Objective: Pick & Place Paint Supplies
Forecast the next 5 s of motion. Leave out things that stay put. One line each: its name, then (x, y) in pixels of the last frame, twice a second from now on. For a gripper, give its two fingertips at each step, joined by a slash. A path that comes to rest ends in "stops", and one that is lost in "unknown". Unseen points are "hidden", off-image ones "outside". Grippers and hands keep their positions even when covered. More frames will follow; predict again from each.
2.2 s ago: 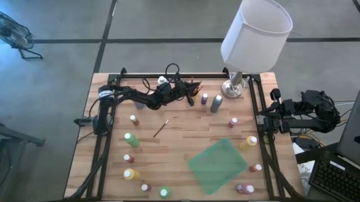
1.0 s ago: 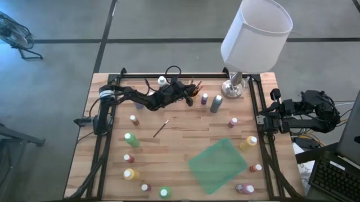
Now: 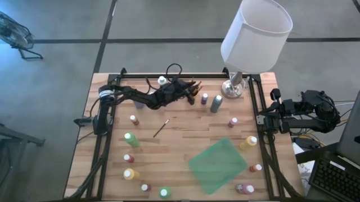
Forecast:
robot's left gripper: (195, 82)/(197, 85) (199, 81)/(201, 84) (204, 85)/(205, 89) (200, 91)/(201, 96) (180, 87)/(183, 91) (167, 93)/(170, 97) (165, 100)/(167, 103) (168, 109)/(170, 111) (171, 114)/(173, 116) (171, 115)/(173, 118) (170, 117)/(172, 120)

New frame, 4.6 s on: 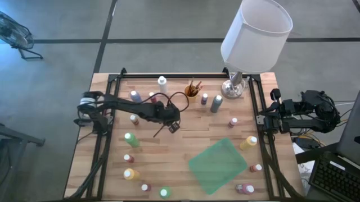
dark paintbrush: (161, 128) (161, 128) (161, 128) (161, 128) (164, 126) (169, 123) (179, 117) (186, 113) hidden hidden hidden
robot's left gripper: (171, 116)/(173, 119) (169, 117)/(171, 119) (168, 117)/(170, 119) (168, 117)/(170, 119) (170, 117)/(170, 118) (177, 116)/(177, 116) (188, 111)/(188, 111) (192, 108)/(192, 108) (190, 102)/(190, 102) (189, 95)/(189, 95) (189, 92)/(189, 92)

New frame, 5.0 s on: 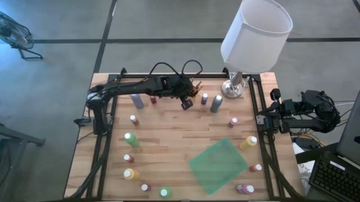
robot's left gripper: (189, 92)/(189, 92) (191, 79)/(191, 79) (193, 80)/(193, 80) (192, 84)/(192, 84) (191, 88)/(191, 88) (190, 90)/(190, 90) (189, 89)/(190, 91) (193, 83)/(194, 87) (194, 80)/(196, 83) (194, 83)/(195, 86) (187, 83)/(189, 87)

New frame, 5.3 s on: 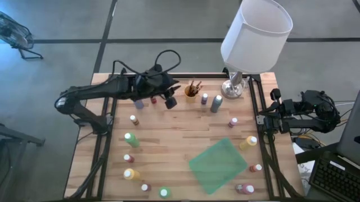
robot's left gripper: (177, 81)/(179, 85) (158, 73)/(161, 77) (153, 72)/(156, 75) (171, 79)/(173, 81) (177, 89)/(178, 93) (159, 96)/(160, 100) stops
robot's right gripper: (258, 114)/(258, 114) (258, 114)/(258, 114) (258, 114)/(258, 114) (258, 114)/(258, 114) (258, 114)/(258, 114) (258, 114)/(258, 114) (259, 110)/(259, 110) (259, 101)/(259, 101) (219, 113)/(219, 113) (231, 139)/(231, 138) (237, 169)/(240, 164)

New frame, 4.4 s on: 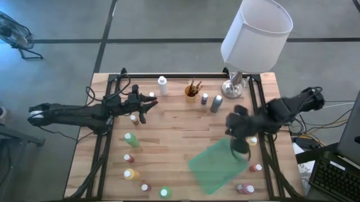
large pink paint bottle: (244, 189) (244, 189) (244, 189) hidden hidden hidden hidden hidden hidden hidden (217, 175)
robot's right gripper: (226, 134)/(226, 133) (236, 165)/(239, 160) (238, 174)/(245, 169) (241, 185)/(251, 181) (243, 192)/(255, 189) (244, 189)/(255, 186) (248, 191)/(257, 188) (250, 191)/(255, 189) (250, 193)/(254, 191) (249, 194)/(253, 192) (226, 175)/(229, 172)

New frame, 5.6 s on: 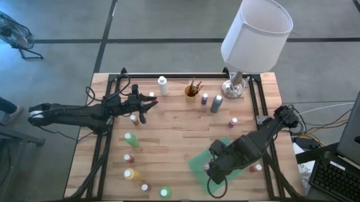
large pink paint bottle: (211, 168) hidden hidden hidden hidden hidden hidden hidden (209, 184) stops
robot's right gripper: (220, 168)/(223, 164) (218, 179)/(221, 175) (215, 182)/(218, 179) (215, 184)/(218, 180) (213, 185)/(217, 181) (211, 186)/(217, 180) (210, 186)/(217, 177) (208, 187)/(215, 176) (211, 170)/(217, 160) (216, 164)/(219, 157) (244, 158)/(248, 154)

